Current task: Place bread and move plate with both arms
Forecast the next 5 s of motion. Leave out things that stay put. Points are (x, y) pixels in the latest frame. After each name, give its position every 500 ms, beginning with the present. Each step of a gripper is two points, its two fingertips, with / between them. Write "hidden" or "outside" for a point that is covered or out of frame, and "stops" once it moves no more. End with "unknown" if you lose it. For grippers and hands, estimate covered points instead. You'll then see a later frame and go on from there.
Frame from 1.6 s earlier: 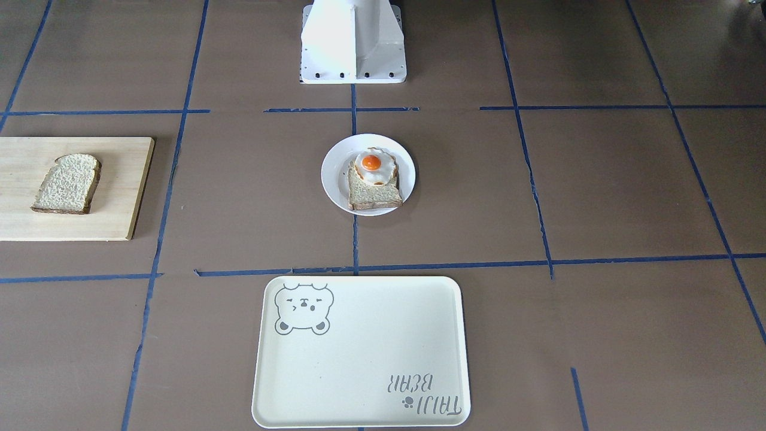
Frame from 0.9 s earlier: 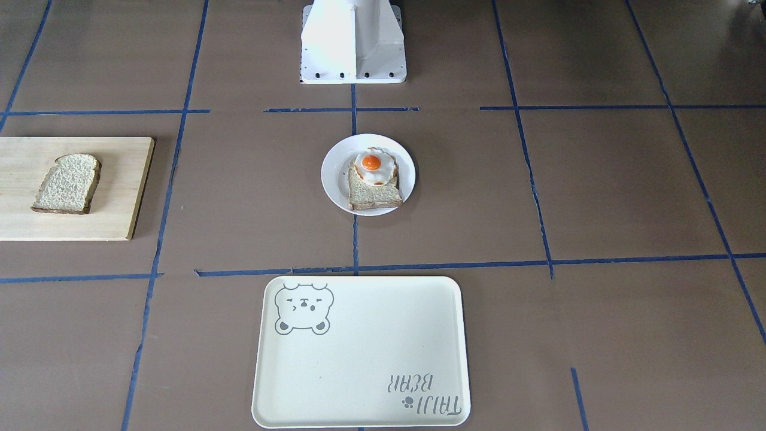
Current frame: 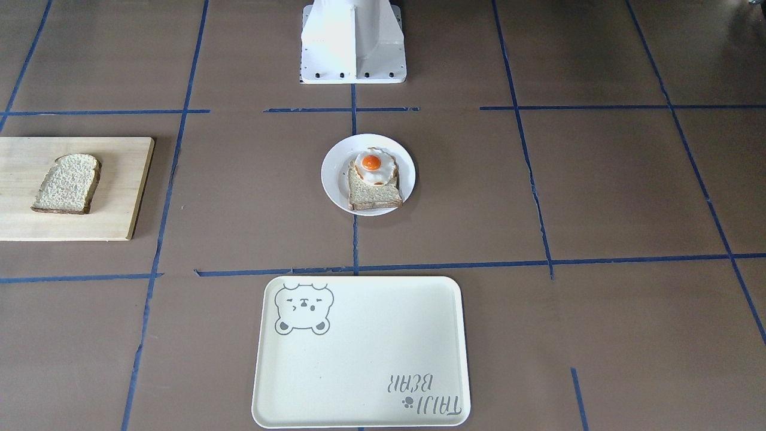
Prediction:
plain bread slice: (68, 184) (68, 184) (68, 184) (68, 184) (70, 184) (73, 184) (75, 183) (109, 182) (144, 180) (205, 178) (307, 172)
left gripper: outside outside (63, 172)/(29, 174) (66, 173)/(36, 174) (66, 173)/(44, 175) (65, 172)/(52, 175) (63, 171)/(60, 175) (93, 169)/(90, 173) (124, 168)/(121, 172) (182, 165)/(178, 169) (285, 161)/(281, 165)

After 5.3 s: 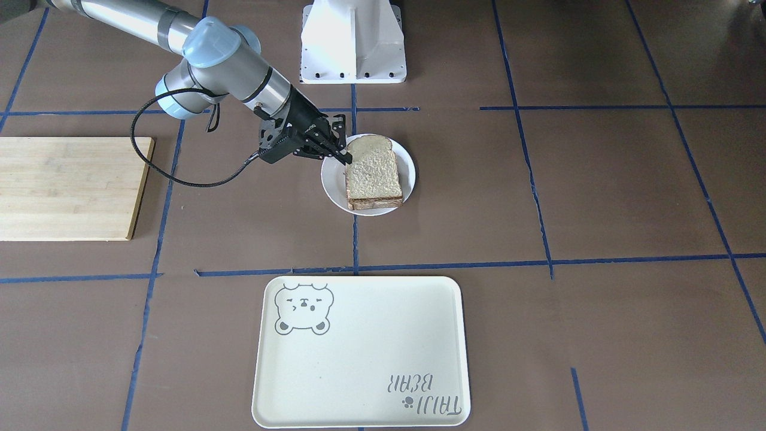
left gripper: (351, 158)/(347, 162) (353, 162)/(347, 166) (355, 165)/(347, 171) (347, 177)/(311, 189) outside outside outside outside outside outside outside
right gripper: outside outside outside outside outside outside outside outside outside (650, 147)/(687, 168) (586, 147)/(620, 166)

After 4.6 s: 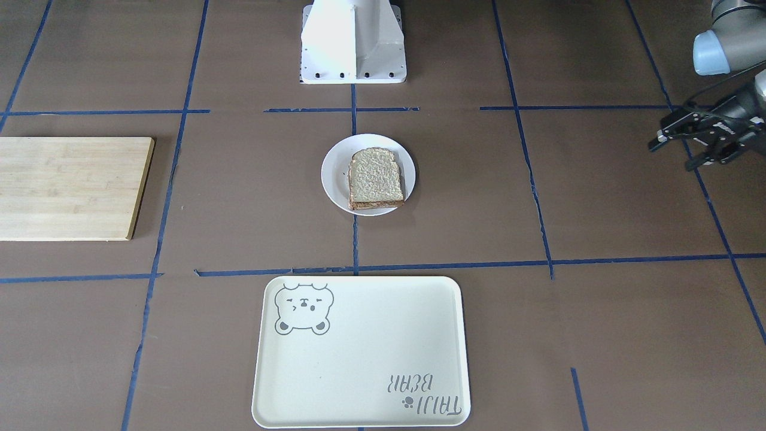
plain bread slice: (376, 177) (376, 177) (376, 177) (376, 177) (375, 177) (373, 177) (371, 177) (369, 177) (362, 173) (368, 205) (381, 256)
round white plate: (367, 175) (367, 175) (367, 175) (367, 175) (367, 175) (366, 175) (365, 175) (363, 175) (358, 170) (362, 200) (373, 250)
bread slice with fried egg: (375, 181) (375, 181) (375, 181) (375, 181) (374, 181) (373, 181) (371, 182) (369, 182) (363, 178) (368, 208) (380, 256)
right gripper: (650, 147)/(687, 168) (570, 147)/(603, 166) (491, 147)/(519, 163) (434, 147)/(458, 162) (400, 149)/(420, 161) (399, 154)/(413, 163) (399, 160)/(406, 165) (399, 163)/(402, 166) (393, 156)/(397, 160) (397, 182)/(401, 185) (407, 224)/(410, 227)

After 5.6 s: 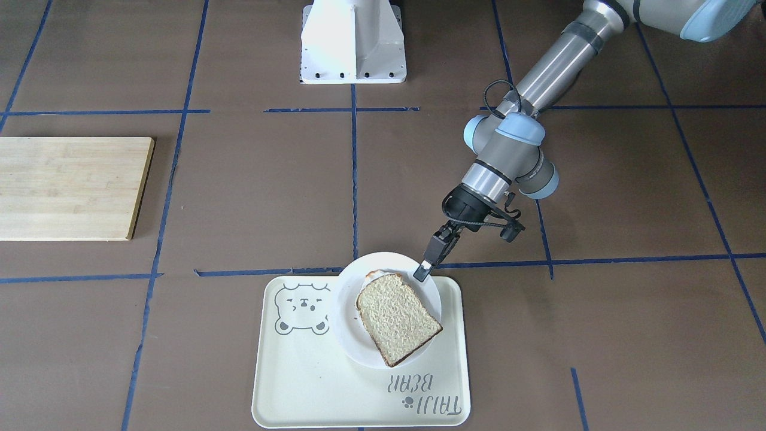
plain bread slice: (397, 318) (385, 333) (375, 342) (374, 337) stops
round white plate: (385, 310) (373, 325) (363, 334) stops
bread slice with fried egg: (394, 315) (382, 329) (373, 338) stops
right gripper: (418, 277)/(421, 279) (402, 291)/(406, 294) (389, 293)/(398, 294) (380, 259)/(409, 259) (433, 226)/(474, 227) (538, 191)/(584, 198) (642, 157)/(694, 169) outside outside outside outside

